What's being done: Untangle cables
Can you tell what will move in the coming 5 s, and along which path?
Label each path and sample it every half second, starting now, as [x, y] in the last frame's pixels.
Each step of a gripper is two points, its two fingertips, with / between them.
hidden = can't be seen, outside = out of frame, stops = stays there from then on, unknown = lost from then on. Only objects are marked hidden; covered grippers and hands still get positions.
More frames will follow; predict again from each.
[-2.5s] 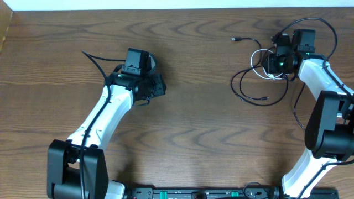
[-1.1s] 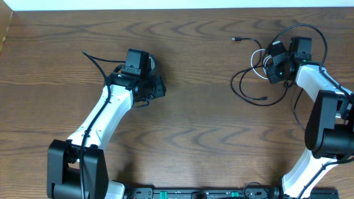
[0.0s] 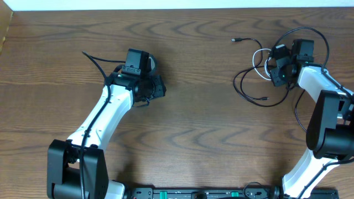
white cable: [272, 65] [273, 65] [273, 65] [273, 65] [273, 65] [273, 65] [272, 63] [265, 58] [233, 54] [205, 38] [218, 35]
long black cable: [259, 79] [258, 79] [258, 79] [258, 79] [258, 79] [258, 79] [258, 79] [255, 79] [234, 81] [198, 84] [205, 83]
robot's right gripper: [274, 74]/[278, 73] [276, 72]/[276, 72] [286, 36]/[286, 36] [346, 70]/[346, 70] [322, 66]/[334, 75] [286, 63]/[296, 66] [283, 62]/[285, 63] [258, 39]/[258, 39] [206, 37]/[206, 37] [209, 2]/[209, 2] outside

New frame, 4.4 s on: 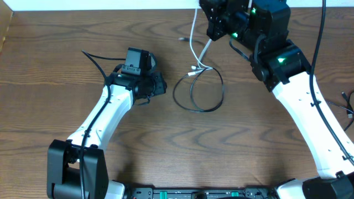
white cable: [202, 38] [216, 36] [227, 30] [226, 39] [227, 25] [279, 48] [296, 53] [313, 73] [325, 83] [319, 82] [318, 82]
long black cable: [198, 84] [202, 84] [215, 81] [210, 87] [212, 87] [218, 88] stops
robot's left gripper: [158, 87]/[166, 85] [158, 86]/[166, 84] [158, 86]/[167, 84] [158, 86]/[167, 84] [158, 87]/[167, 85] [158, 87]/[167, 85] [158, 87]/[167, 85] [158, 87]/[167, 85] [158, 87]/[167, 85] [158, 87]/[167, 85] [142, 95]/[154, 92]
robot's right gripper: [203, 3]/[203, 3] outside outside outside outside [326, 14]/[326, 14] [316, 27]/[316, 27] outside outside [321, 48]/[335, 57] [251, 71]/[267, 72]

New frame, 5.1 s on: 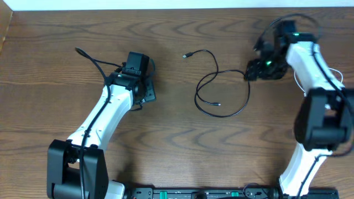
long black cable: [218, 88] [216, 89] [254, 49] [313, 70] [313, 84] [313, 88] stops
robot's left gripper: [135, 97]/[150, 94] [125, 97]/[141, 94] [127, 98]/[142, 95] [126, 98]/[143, 95] [126, 98]/[143, 95] [127, 95]/[143, 92] [124, 84]/[144, 80] [123, 92]/[143, 88] [126, 93]/[147, 89] stops
robot's right gripper: [245, 78]/[260, 78] [237, 86]/[237, 86] [306, 19]/[306, 19] outside outside [346, 47]/outside [286, 60]/[310, 63] [272, 50]/[298, 46] [278, 61]/[302, 56] [279, 53]/[302, 49] [284, 61]/[297, 60]

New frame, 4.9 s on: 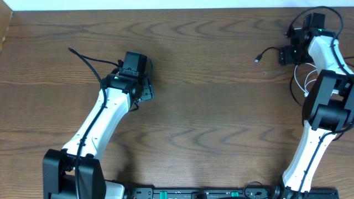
long black cable: [313, 88] [307, 88] [305, 86] [329, 94] [336, 101] [336, 105] stops
robot's left gripper: [126, 95]/[146, 91] [126, 95]/[146, 91] [126, 95]/[147, 91] [126, 95]/[147, 91] [127, 95]/[147, 91] [127, 86]/[147, 83] [118, 80]/[144, 77] [98, 98]/[125, 89] [97, 105]/[126, 98] [98, 110]/[127, 102] [100, 110]/[128, 103]
robot's right gripper: [281, 61]/[299, 59] [289, 62]/[289, 62] [285, 57]/[285, 57] outside outside [329, 44]/[346, 54] [265, 43]/[292, 42] [265, 60]/[292, 61] [269, 74]/[298, 73] [279, 78]/[313, 76] [277, 79]/[311, 77]

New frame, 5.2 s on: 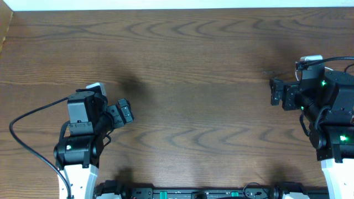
robot's right gripper: [271, 80]/[305, 76] [272, 82]/[306, 78] [268, 88]/[305, 80] [264, 103]/[299, 97] [261, 112]/[293, 108] stops

